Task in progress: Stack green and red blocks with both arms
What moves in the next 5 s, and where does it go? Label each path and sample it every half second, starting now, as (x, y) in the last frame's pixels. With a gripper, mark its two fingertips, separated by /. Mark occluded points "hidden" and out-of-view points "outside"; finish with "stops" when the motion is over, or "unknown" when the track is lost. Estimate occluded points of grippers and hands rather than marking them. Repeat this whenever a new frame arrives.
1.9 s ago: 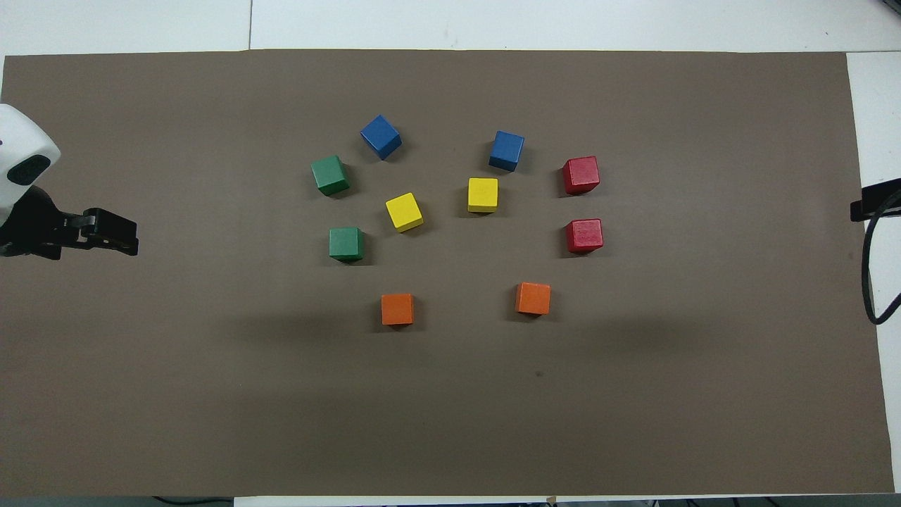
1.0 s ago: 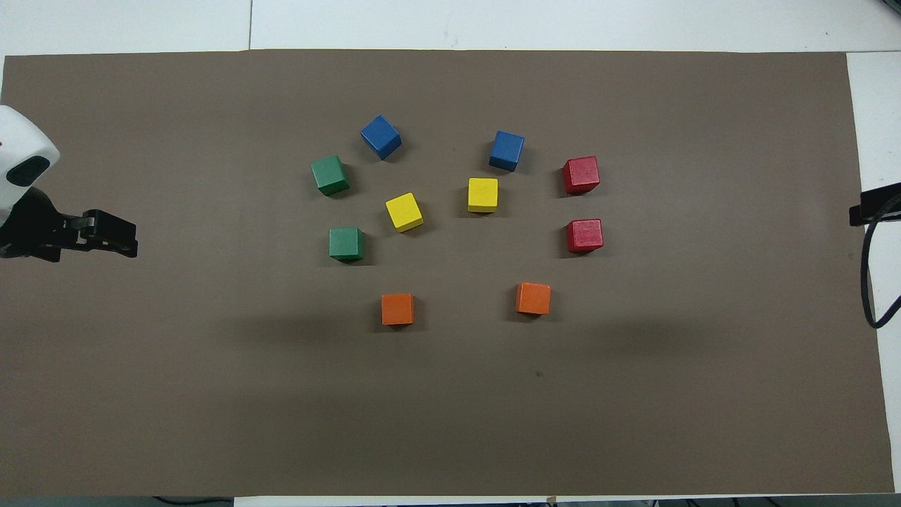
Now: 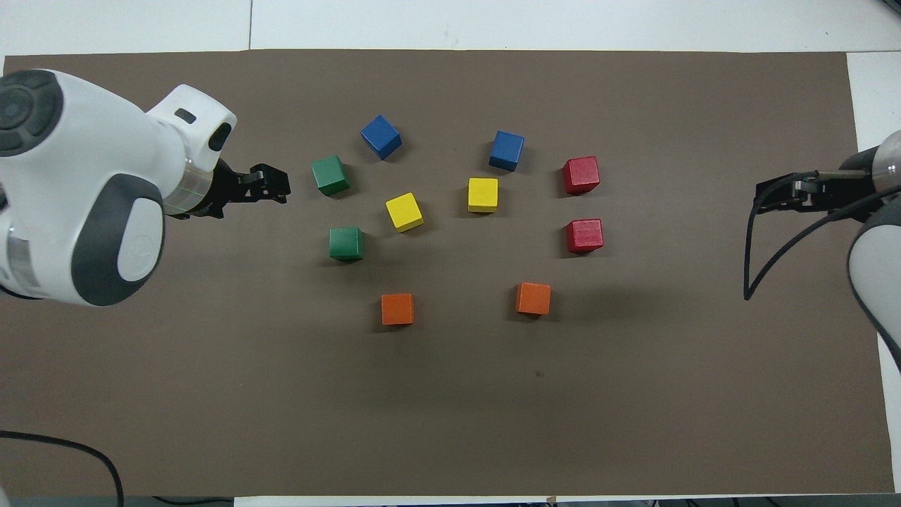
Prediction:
green block: (345, 244) (345, 244) (345, 244) (345, 244) (344, 244) (333, 240) (264, 229) (150, 218) (148, 219) (164, 220) (174, 222)
red block: (584, 235) (584, 235) (584, 235) (584, 235) (584, 235) (584, 235) (584, 235) (584, 235) (587, 235) (614, 220) (699, 216)
robot's left gripper: (277, 194)/(219, 208) (329, 206)/(276, 215) (360, 217)/(310, 223) (359, 226)/(310, 231) (360, 227)/(311, 234) (360, 234)/(331, 239) (284, 210)/(252, 216) (160, 207)/(127, 211) (157, 208)/(126, 212) (175, 209)/(145, 212) (184, 212)/(155, 215)
robot's right gripper: (830, 212)/(759, 205) (722, 208)/(660, 201) (649, 206)/(595, 203) (626, 213)/(573, 212) (620, 226)/(569, 227) (618, 228)/(568, 228) (617, 233)/(567, 234) (615, 234)/(566, 235) (606, 237)/(572, 238) (621, 225)/(591, 225) (739, 216)/(708, 216)

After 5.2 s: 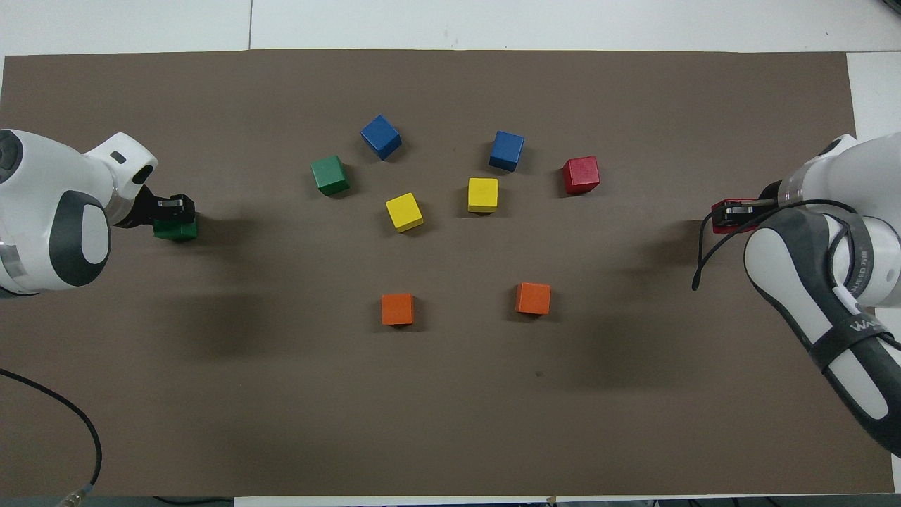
green block: (331, 175) (331, 175) (331, 175) (331, 175) (331, 175) (331, 175) (331, 175) (331, 175) (331, 175) (308, 174) (214, 180)
red block: (734, 215) (726, 221) (722, 225) (719, 227) (719, 227) hidden hidden (719, 227) stops
robot's left gripper: (186, 214)/(157, 218) (194, 211)/(146, 217) (185, 181)/(134, 189) (276, 146)/(225, 161) (326, 136)/(276, 153) (334, 141)/(287, 161) (348, 157)/(303, 176) (348, 157)/(304, 176) (348, 161)/(304, 180) (331, 167)/(304, 179) (206, 167)/(172, 173)
robot's right gripper: (750, 220)/(719, 220) (741, 226)/(712, 226) (739, 226)/(710, 227) (736, 229)/(707, 230) (749, 227)/(700, 228) (753, 203)/(698, 204) (695, 155)/(637, 160) (627, 139)/(574, 142) (599, 139)/(549, 143) (609, 149)/(560, 151) (604, 165)/(556, 168)

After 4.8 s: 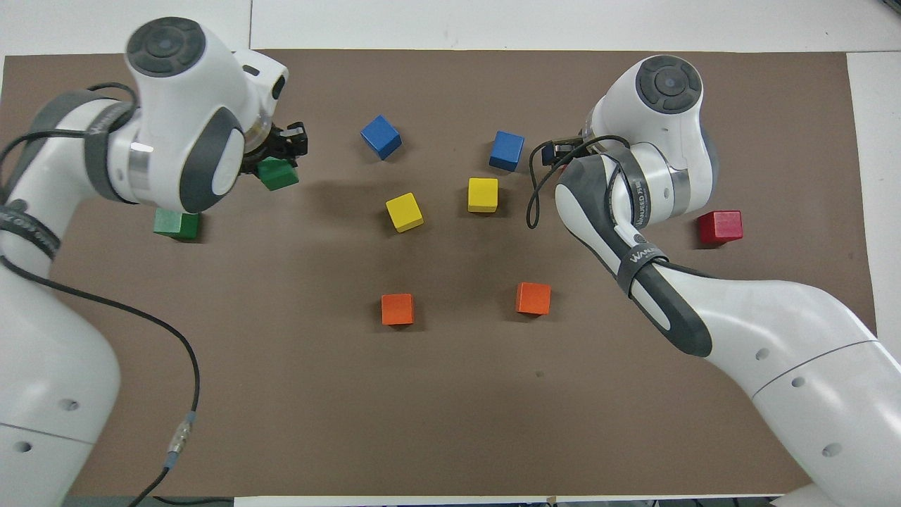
green block: (277, 170) (144, 191) (134, 202) (146, 208) (149, 211) (152, 213) stops
red block: hidden (582, 174) (591, 172) (679, 154) (698, 176) (718, 199) (730, 214) (732, 217) stops
robot's left gripper: (284, 159)/(254, 169) (159, 183)/(125, 186) (149, 197)/(117, 196) (160, 202)/(130, 203) (164, 203)/(135, 203) (166, 208)/(137, 208) (166, 209)/(136, 209) (168, 210)/(138, 209) (170, 209)/(139, 209) (177, 210)/(127, 208) (162, 207)/(109, 205)
robot's right gripper: (604, 159)/(556, 162) (603, 172)/(556, 175) (605, 169)/(577, 171) (694, 150)/(663, 151) (753, 182)/(723, 181) (743, 201)/(712, 200) (736, 212)/(706, 212) (739, 215)/(709, 214) (744, 219)/(714, 219) stops

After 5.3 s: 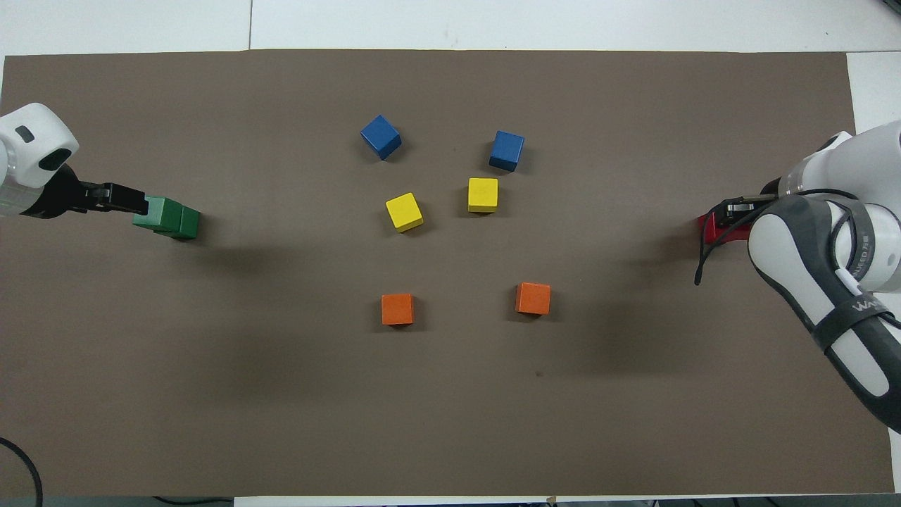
robot's left gripper: (140, 206)/(83, 204) (94, 217)/(28, 218) (80, 244)/(9, 250) (85, 236)/(7, 245) (78, 235)/(1, 246) (89, 233)/(11, 241) (89, 232)/(11, 240) (131, 231)/(57, 234) (132, 228)/(58, 231) stops
robot's right gripper: (751, 221)/(721, 221) (749, 221)/(719, 221) (748, 219)/(718, 219) (759, 218)/(711, 218) (761, 216)/(708, 215) (768, 192)/(713, 191) (804, 171)/(741, 173) (891, 212)/(810, 213) outside/(826, 230) outside/(827, 234) outside/(822, 237)

